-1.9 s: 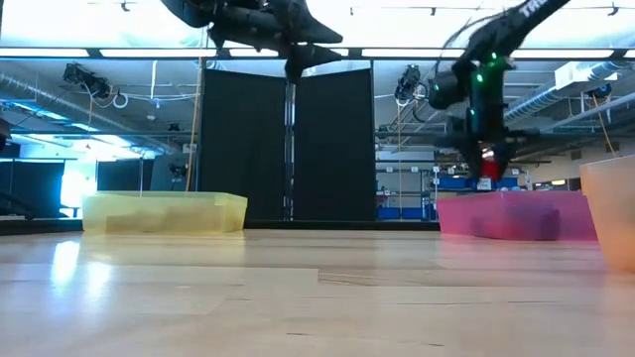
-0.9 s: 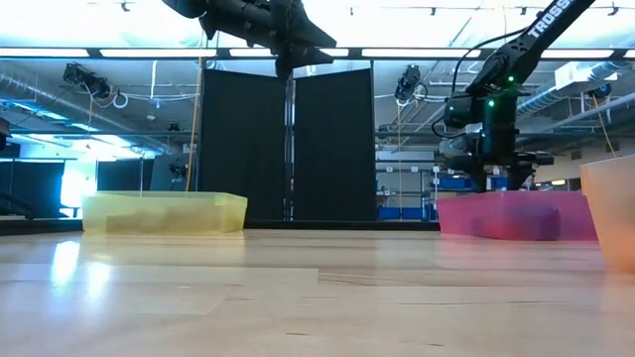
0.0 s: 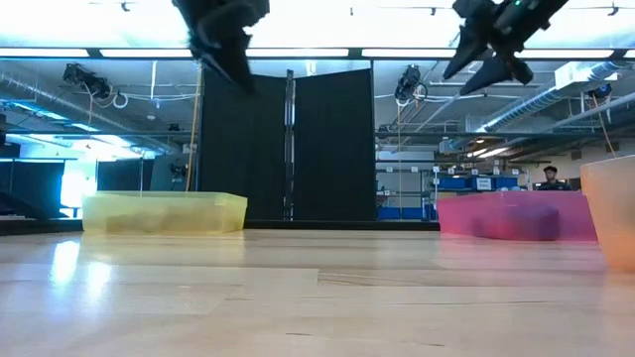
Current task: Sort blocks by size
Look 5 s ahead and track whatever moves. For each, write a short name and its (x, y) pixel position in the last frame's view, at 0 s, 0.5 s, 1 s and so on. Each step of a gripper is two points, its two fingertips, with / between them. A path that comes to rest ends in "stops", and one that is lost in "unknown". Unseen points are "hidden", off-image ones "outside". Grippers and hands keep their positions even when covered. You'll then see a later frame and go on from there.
robot's left gripper: (248, 95)/(255, 96) (44, 134)/(48, 133) outside outside outside outside outside outside outside outside outside
robot's right gripper: (445, 83)/(461, 97) (433, 76)/(444, 93) (433, 83)/(440, 100) (425, 73)/(432, 91) (420, 67)/(427, 87) (420, 67)/(427, 87) (419, 65)/(424, 85) (417, 64)/(423, 83) (418, 61)/(423, 82) (417, 60)/(422, 81) (414, 56)/(419, 78)

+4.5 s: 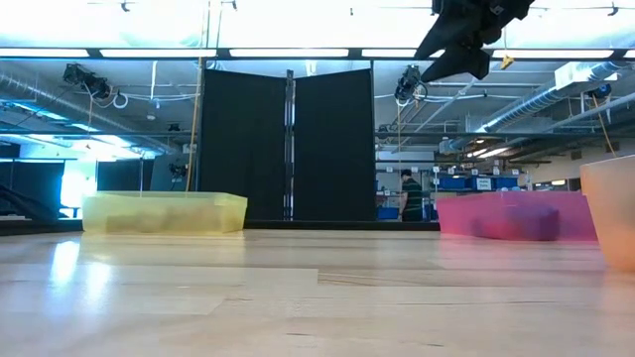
robot's left gripper: outside outside outside (24, 205)/(24, 205) outside outside outside outside outside outside outside
robot's right gripper: (417, 60)/(422, 81) (414, 56)/(419, 78) (413, 54)/(418, 76) (414, 53)/(419, 76) (404, 46)/(413, 71) (383, 46)/(397, 72) (338, 65)/(354, 91) (330, 59)/(345, 87) (329, 55)/(344, 84) stops

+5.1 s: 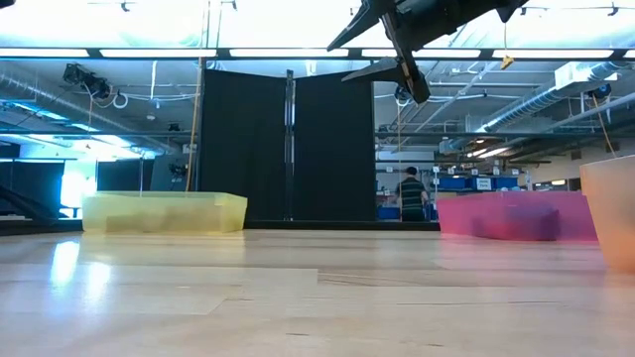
red block: hidden hidden hidden hidden (337, 91) (424, 111) (438, 126) (453, 142) (440, 86) (422, 59) (417, 55)
robot's left gripper: outside outside outside (132, 135)/(129, 121) (341, 95)/(351, 83) (446, 122)/(456, 114) (454, 155)/(465, 146) (457, 142)/(469, 132) (453, 94)/(452, 77) (431, 35)/(427, 19) (386, 70)/(390, 56)
robot's right gripper: (328, 53)/(343, 82) (328, 52)/(343, 82) (348, 20)/(358, 54) (459, 8)/(463, 40) (506, 9)/(505, 41) (506, 17)/(506, 46) (482, 38)/(491, 59) (486, 57)/(498, 73) (498, 74)/(513, 85) (455, 51)/(463, 55) (435, 40)/(445, 39)

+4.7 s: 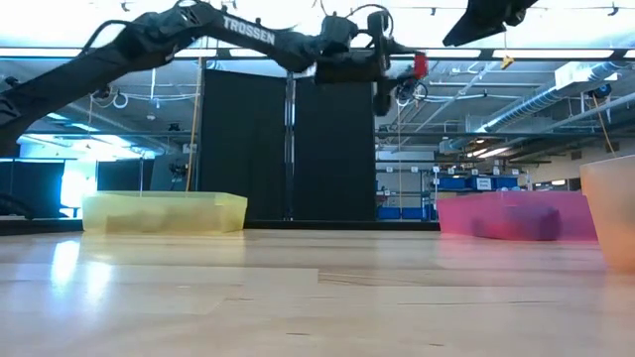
red block: (421, 65) (414, 49) (407, 32) (400, 15) (403, 11) (405, 8) (406, 10) (407, 11) (438, 46) hidden hidden
robot's left gripper: (428, 61)/(428, 45) (384, 45)/(389, 28) (399, 19)/outside (404, 19)/outside (406, 17)/outside (409, 12)/outside (410, 16)/outside (406, 25)/outside (381, 47)/(391, 28) (356, 67)/(368, 54) (357, 64)/(367, 55)
robot's right gripper: (445, 46)/(455, 46) (414, 25)/(422, 24) (395, 18)/(406, 13) (397, 11)/(403, 6) (398, 11)/(403, 7) (397, 18)/(406, 12) (400, 20)/(405, 17) (400, 23)/(405, 19) (429, 53)/(437, 49) (467, 139)/(481, 140) (478, 204)/(494, 203)

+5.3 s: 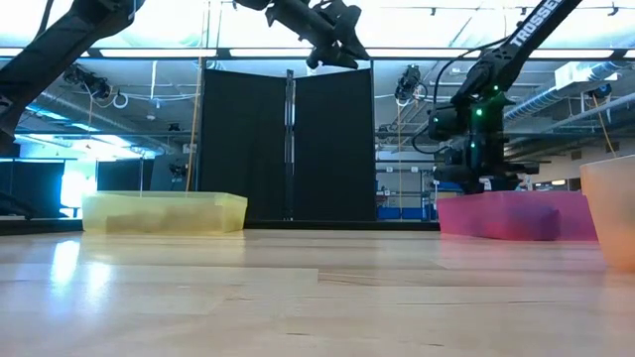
robot's left gripper: (356, 63)/(367, 56) (360, 60)/(366, 50) (351, 56)/(360, 41) (257, 72)/(265, 57) (199, 98)/(200, 84) (172, 101)/(168, 86) (168, 98)/(155, 80) (169, 95)/(156, 76) stops
robot's right gripper: (479, 218)/(498, 216) (479, 175)/(500, 175) (500, 111)/(516, 117) (536, 100)/(545, 112) (478, 73)/(486, 94) (451, 42)/(453, 70) (467, 30)/(464, 60) (481, 59)/(466, 82) (501, 96)/(485, 118) (506, 77)/(490, 98) (506, 96)/(490, 110)

